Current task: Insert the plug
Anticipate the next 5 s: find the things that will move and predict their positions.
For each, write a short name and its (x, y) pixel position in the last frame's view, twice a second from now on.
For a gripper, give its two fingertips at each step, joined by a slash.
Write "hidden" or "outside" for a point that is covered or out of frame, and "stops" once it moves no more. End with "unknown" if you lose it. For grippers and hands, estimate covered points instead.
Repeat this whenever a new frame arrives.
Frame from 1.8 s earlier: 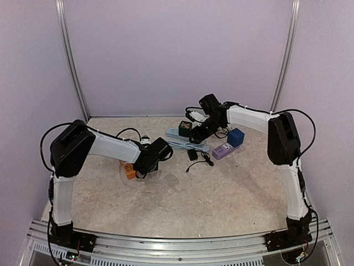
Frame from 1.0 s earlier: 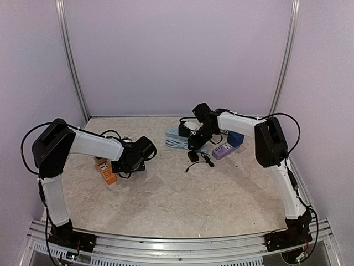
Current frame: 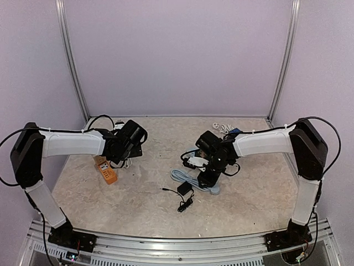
black plug adapter: (184, 188) (184, 188) (184, 188) (185, 189) (186, 170) (184, 161) (182, 162) (180, 164) (180, 163) (182, 159) (180, 159)
robot's left gripper: (113, 151)/(134, 148) (111, 156)/(133, 152) (102, 164)/(124, 158) (97, 164)/(119, 157) (111, 161)/(131, 153) (150, 149)/(167, 142) (164, 160)/(179, 155) (173, 161)/(180, 159) (175, 162)/(179, 162) (182, 157)/(182, 157) (180, 162)/(181, 162)
robot's right gripper: (201, 186)/(204, 181) (191, 187)/(192, 171) (186, 192)/(181, 180) (188, 197)/(184, 189) (183, 179)/(182, 171) (178, 164)/(179, 155) (178, 161)/(180, 152) (175, 166)/(177, 156) (182, 178)/(184, 154) (187, 173)/(193, 144) (183, 173)/(189, 142)

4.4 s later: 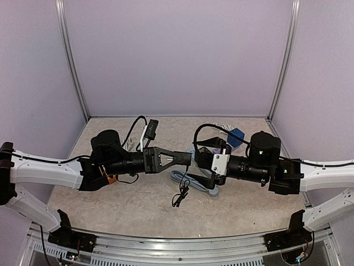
black plug adapter: (182, 158) (180, 159) (178, 160) (175, 160) (187, 150) (203, 136) (218, 111) (245, 115) (242, 131) (242, 135) (244, 132)
robot's left gripper: (181, 158)/(182, 157) (181, 161)/(181, 161) (174, 160)/(174, 164) (173, 157)/(173, 161) (173, 158)/(172, 162) (145, 134)/(157, 137) (144, 125)/(166, 119) (167, 135)/(190, 133) (186, 150)/(206, 153) (197, 151)/(214, 155) (197, 149)/(215, 152)
robot's right gripper: (188, 174)/(194, 144) (184, 176)/(190, 145) (177, 165)/(183, 151) (177, 164)/(178, 158) (175, 164)/(175, 160) (196, 147)/(198, 144) (221, 101)/(225, 99) (245, 117)/(250, 117) (244, 135)/(249, 134) stops

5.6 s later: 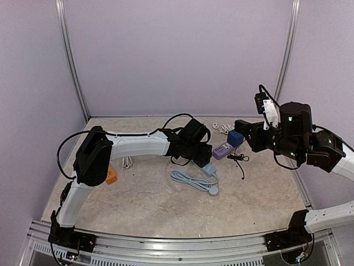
black plug adapter: (242, 126) (238, 109) (233, 102) (221, 109) (209, 117) (213, 121) (228, 122) (237, 125) (240, 130) stops
light blue power strip: (201, 162) (189, 162) (185, 161) stops
dark green cube adapter: (202, 157) (188, 161) (183, 164) stops
robot's left gripper: (195, 153)/(210, 155) (174, 156)/(191, 159) (157, 153)/(178, 155) (138, 152)/(162, 152) (121, 157)/(146, 156) (125, 152)/(150, 150) (165, 158)/(187, 153) (177, 176)/(196, 163) (177, 175)/(193, 159) (181, 173)/(194, 155) (176, 178)/(189, 159)
robot's right gripper: (242, 128)/(247, 127) (240, 108)/(245, 107) (233, 103)/(238, 102) (227, 108)/(232, 106) (214, 111)/(219, 109) (204, 138)/(208, 136) (228, 125)/(233, 122) (240, 128)/(245, 126) (241, 132)/(246, 129) (243, 130)/(248, 128) (243, 129)/(248, 127)

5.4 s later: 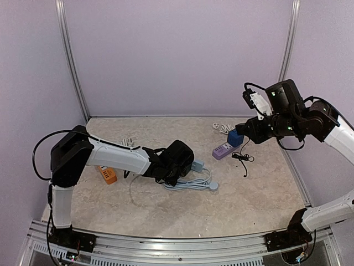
black plug adapter: (242, 129) (241, 129) (240, 128) (242, 127) (244, 126) (230, 129) (208, 133) (205, 131) (207, 128) (210, 127) (211, 126)
dark green cube adapter: (183, 166) (185, 162) (187, 158) (189, 156) stops
robot's left gripper: (175, 176)/(187, 157) (176, 171)/(185, 158) (176, 161)/(187, 153) (175, 150)/(194, 147) (187, 142)/(205, 128) (168, 161)/(185, 149) (156, 148)/(172, 135) (169, 155)/(178, 149) (162, 155)/(173, 149) (173, 138)/(182, 133) (188, 142)/(193, 137)
robot's right gripper: (243, 130)/(248, 128) (242, 131)/(247, 129) (241, 129)/(246, 127) (244, 128)/(249, 126) (246, 127)/(251, 124) (232, 123)/(237, 120) (204, 134)/(208, 130) (206, 125)/(209, 122) (206, 127)/(210, 124) (210, 129)/(213, 125) (211, 126)/(214, 123)

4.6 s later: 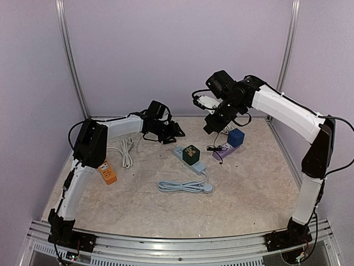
black plug adapter: (210, 127) (211, 125) (210, 126) (207, 127) (209, 128) (210, 131) (205, 135) (192, 145) (186, 155) (180, 164) (179, 167)
light blue power strip: (189, 160) (189, 160) (189, 160) (189, 160) (189, 160) (190, 162) (189, 170) (191, 176) stops
dark green cube adapter: (191, 155) (191, 155) (191, 155) (191, 155) (191, 155) (192, 157) (191, 164) (194, 171) stops
robot's left gripper: (176, 140)/(184, 135) (189, 142)/(194, 137) (185, 148)/(190, 144) (183, 148)/(189, 145) (178, 140)/(184, 137) (186, 150)/(190, 147) (177, 159)/(181, 156) (179, 169)/(184, 165) (162, 170)/(170, 162) (152, 174)/(160, 165) (145, 178)/(158, 165)
robot's right gripper: (210, 128)/(214, 125) (211, 126)/(214, 123) (209, 127)/(213, 124) (206, 128)/(210, 125) (209, 130)/(212, 126) (209, 132)/(213, 128) (207, 134)/(210, 130) (194, 150)/(196, 146) (183, 164)/(185, 160) (180, 169)/(182, 164) (178, 170)/(179, 166)

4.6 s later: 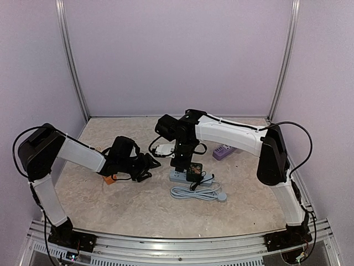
black plug adapter: (179, 166) (179, 167) (178, 168) (178, 169) (178, 169) (178, 169) (177, 172) (173, 177) stops
robot's left gripper: (151, 174)/(160, 165) (143, 179)/(156, 166) (133, 175)/(147, 162) (129, 176)/(144, 163) (122, 179)/(137, 167) (115, 183)/(132, 174) (113, 184)/(130, 176) (111, 183)/(129, 174) (111, 183)/(129, 175) (102, 166)/(123, 158) (91, 161)/(113, 160)
robot's right gripper: (180, 169)/(181, 164) (178, 171)/(179, 166) (178, 173)/(179, 168) (178, 173)/(179, 168) (178, 175)/(179, 170) (179, 174)/(179, 170) (177, 179)/(178, 174) (174, 184)/(174, 179) (175, 199)/(176, 176) (184, 158)/(195, 132) (243, 149)/(266, 138)

